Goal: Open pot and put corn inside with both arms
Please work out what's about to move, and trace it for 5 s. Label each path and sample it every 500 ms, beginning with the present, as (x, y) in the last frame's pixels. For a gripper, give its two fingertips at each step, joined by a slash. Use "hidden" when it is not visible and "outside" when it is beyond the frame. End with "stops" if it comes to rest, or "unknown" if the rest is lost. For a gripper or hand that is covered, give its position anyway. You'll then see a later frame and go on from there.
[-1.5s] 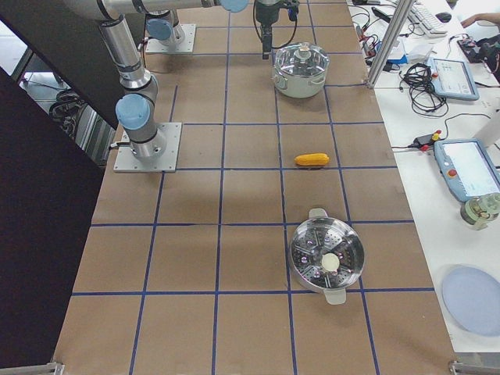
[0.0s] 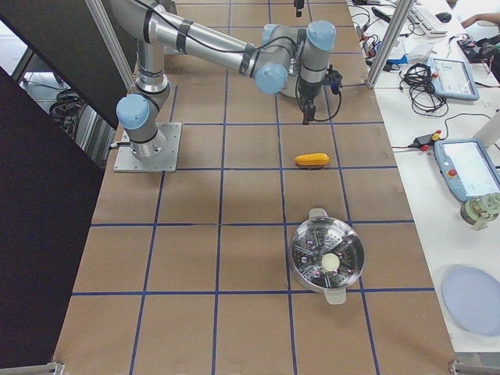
yellow corn cob: (312, 160) (312, 160) (312, 160) (312, 151) (314, 137) (313, 106) (312, 65) (309, 63) (306, 67) (302, 70) (302, 70)
glass pot lid: (302, 58) (302, 58) (302, 58) (303, 49) (306, 36) hidden hidden hidden hidden hidden (293, 37)
left gripper: (305, 125)/(307, 120) (310, 142)/(310, 136) (314, 160)/(314, 153) (316, 157)/(315, 150) (317, 143)/(316, 136) (315, 112)/(315, 105) (313, 70)/(313, 65) (310, 69)/(310, 63) (307, 72)/(307, 66) (305, 76)/(305, 69) (305, 69)/(304, 63)
right gripper: (298, 17)/(298, 13) (301, 34)/(301, 29) (303, 50)/(303, 45) (305, 46)/(305, 41) (308, 32)/(308, 28) outside outside outside outside (294, 34)/(294, 30) outside

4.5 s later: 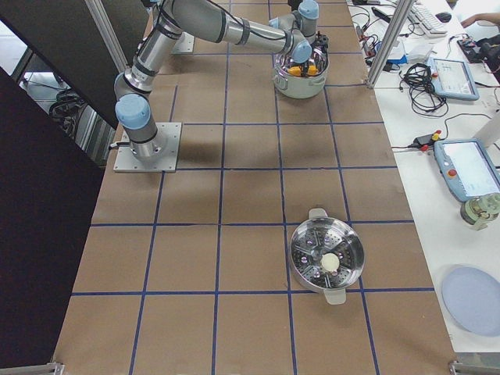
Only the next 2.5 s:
left gripper: (305, 76)/(305, 70) (305, 69)/(304, 63) (299, 54)/(299, 49) (289, 56)/(289, 51) (279, 58)/(279, 53) (270, 60)/(270, 55)

